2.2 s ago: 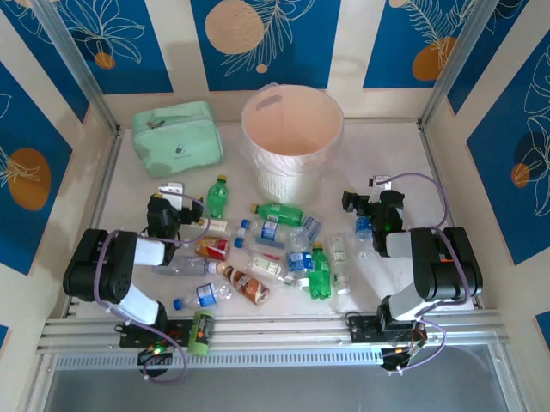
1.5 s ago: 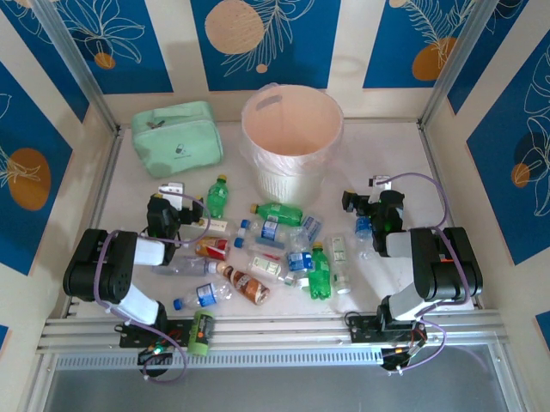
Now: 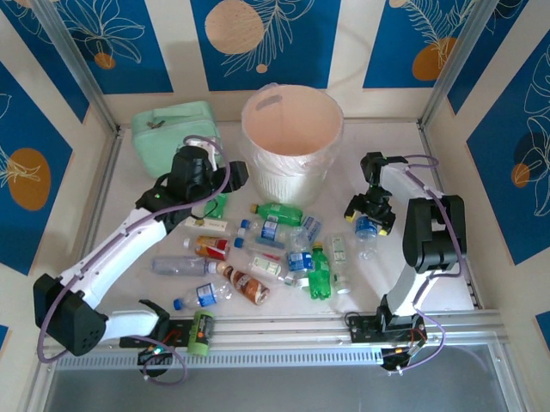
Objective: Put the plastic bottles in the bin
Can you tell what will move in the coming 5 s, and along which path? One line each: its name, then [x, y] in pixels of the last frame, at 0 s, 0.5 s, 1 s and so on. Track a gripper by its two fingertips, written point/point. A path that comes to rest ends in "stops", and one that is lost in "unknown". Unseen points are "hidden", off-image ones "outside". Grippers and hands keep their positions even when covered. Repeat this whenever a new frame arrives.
clear water bottle with blue label and white cap: [366, 234] [366, 233] [366, 215] [355, 176] [335, 154] [323, 148] [321, 146] [309, 123] [286, 68] [285, 98] hidden
robot's left gripper: [225, 171]/[244, 168] [228, 169]/[247, 167] [227, 162]/[248, 159] [253, 143]/[275, 146] [298, 157]/[320, 176] [310, 163]/[328, 184] [311, 165]/[325, 179] [299, 149]/[317, 161] [274, 94]/[295, 95] [273, 118]/[299, 121] [231, 126]/[263, 128]
robot's right gripper: [355, 222]/[381, 232] [359, 224]/[378, 231] [363, 213]/[380, 220] [353, 149]/[366, 161] [335, 131]/[344, 144] [324, 130]/[332, 143] [323, 129]/[331, 142] [361, 122]/[374, 148] [377, 160]/[394, 189] [365, 171]/[389, 196] [359, 167]/[381, 190]

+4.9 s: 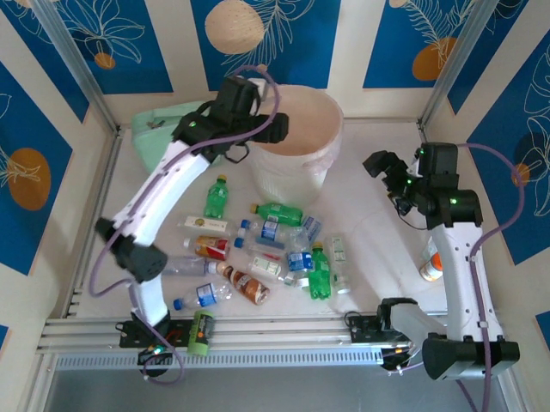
green bottle with yellow cap: [217, 198] [217, 198] [217, 198] [216, 196] [214, 187] [212, 177] [213, 157] [225, 137] [234, 121] [239, 119] [249, 113]
robot's left gripper: [251, 120]/[282, 123] [179, 174]/[208, 168] [201, 184]/[226, 180] [205, 195]/[228, 192] [209, 199]/[226, 197] [209, 192]/[224, 190] [206, 155]/[218, 146] [228, 131]/[228, 119] [239, 120]/[233, 110] [249, 123]/[241, 113] [250, 125]/[241, 114]
robot's right gripper: [369, 166]/[389, 192] [310, 188]/[337, 194] [287, 203]/[316, 203] [287, 203]/[316, 202] [283, 201]/[312, 200] [275, 198]/[304, 196] [240, 199]/[268, 190] [234, 168]/[262, 165] [230, 155]/[251, 154] [226, 151]/[245, 152] [230, 153]/[243, 153]

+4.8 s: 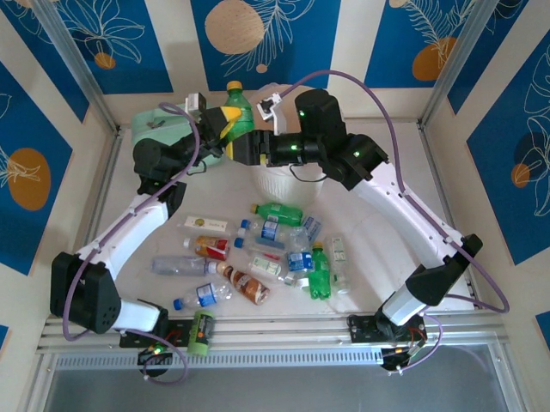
green bottle with yellow cap: [239, 118] [269, 102] [291, 102] [289, 148] hidden hidden hidden hidden hidden hidden hidden
clear square bottle with white label: [208, 225] [208, 225] [208, 225] [208, 225] [208, 225] [208, 225] [210, 224] [212, 224] [212, 226] [213, 216] [218, 197]
robot's left gripper: [249, 123]/[241, 113] [248, 134]/[244, 119] [187, 150]/[209, 140] [173, 192]/[202, 182] [176, 207]/[204, 197] [174, 219]/[193, 203] [175, 227]/[192, 209] [181, 230]/[196, 212] [185, 225]/[196, 211] [186, 211]/[196, 198] [194, 181]/[201, 167]
robot's right gripper: [228, 152]/[243, 152] [240, 144]/[256, 145] [280, 118]/[298, 124] [290, 114]/[314, 124] [268, 141]/[297, 141] [244, 197]/[271, 189] [247, 215]/[273, 207] [247, 219]/[274, 212] [250, 220]/[275, 213] [251, 219]/[276, 213] [247, 202]/[273, 199]

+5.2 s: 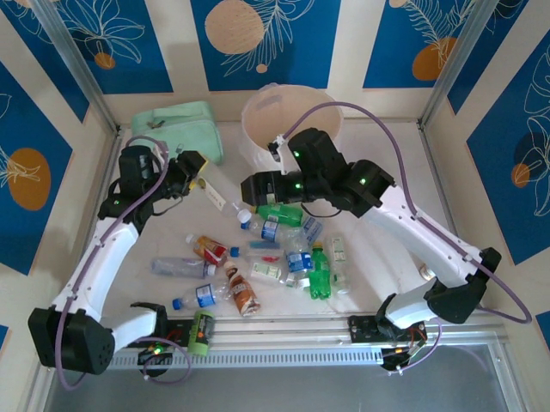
clear square bottle with white label: [219, 191] [227, 189] [230, 188] [230, 187] [230, 186] [239, 174] [262, 146] [281, 120] [298, 99] [300, 101] [302, 103]
robot's left gripper: [199, 173]/[205, 160] [215, 162]/[220, 152] [218, 162]/[224, 153] [218, 160]/[224, 151] [213, 161]/[226, 145] [183, 169]/[205, 156] [177, 193]/[200, 179] [181, 197]/[203, 184] [184, 200]/[205, 187] [185, 204]/[205, 191] [185, 207]/[205, 194]
robot's right gripper: [244, 192]/[271, 188] [228, 200]/[256, 191] [221, 206]/[247, 195] [224, 208]/[245, 198] [226, 207]/[244, 198] [235, 197]/[254, 190] [275, 145]/[296, 143] [295, 122]/[315, 123] [285, 116]/[305, 116] [292, 116]/[311, 116] [291, 122]/[310, 122]

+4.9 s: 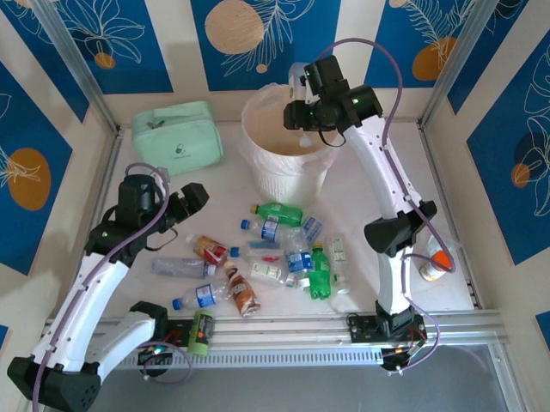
clear square bottle with white label: [302, 103] hidden hidden hidden hidden [296, 158] [296, 158] hidden hidden hidden hidden
clear bottle with purple label: [182, 268] [182, 268] [182, 268] [182, 268] [182, 268] [183, 266] [186, 261] [186, 255] [188, 228] [205, 190] [216, 176]
robot's left gripper: [185, 207]/[205, 193] [183, 210]/[205, 195] [165, 238]/[188, 218] [161, 272]/[181, 247] [166, 281]/[181, 255] [172, 274]/[185, 251] [176, 268]/[186, 251] [176, 261]/[185, 246] [174, 234]/[183, 221] [202, 188]/[208, 177] [220, 168]/[221, 159]
robot's right gripper: [292, 120]/[310, 120] [286, 126]/[312, 125] [269, 134]/[298, 130] [252, 192]/[280, 181] [250, 203]/[278, 193] [251, 208]/[278, 198] [254, 209]/[280, 201] [258, 205]/[284, 200] [252, 202]/[276, 199] [239, 200]/[261, 199] [234, 190]/[256, 192]

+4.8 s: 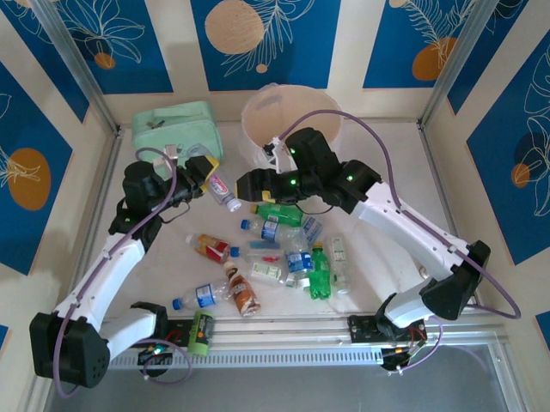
clear bottle with purple label: [212, 177] [222, 175] [231, 175] [234, 176] [236, 176] [237, 176] [239, 176] [244, 171] [266, 140] [292, 102] [297, 99]
robot's left gripper: [213, 172]/[216, 162] [228, 168]/[228, 159] [236, 169]/[236, 160] [239, 171]/[240, 162] [240, 171]/[241, 163] [242, 171]/[243, 163] [242, 175]/[244, 159] [215, 174]/[230, 159] [198, 194]/[219, 180] [196, 201]/[216, 188] [188, 210]/[210, 197]
robot's right gripper: [238, 192]/[260, 194] [230, 188]/[253, 191] [226, 194]/[250, 192] [227, 196]/[249, 194] [229, 196]/[249, 193] [230, 196]/[249, 194] [232, 196]/[248, 194] [237, 193]/[252, 191] [256, 160]/[272, 159] [283, 120]/[299, 122] [287, 115]/[303, 118]

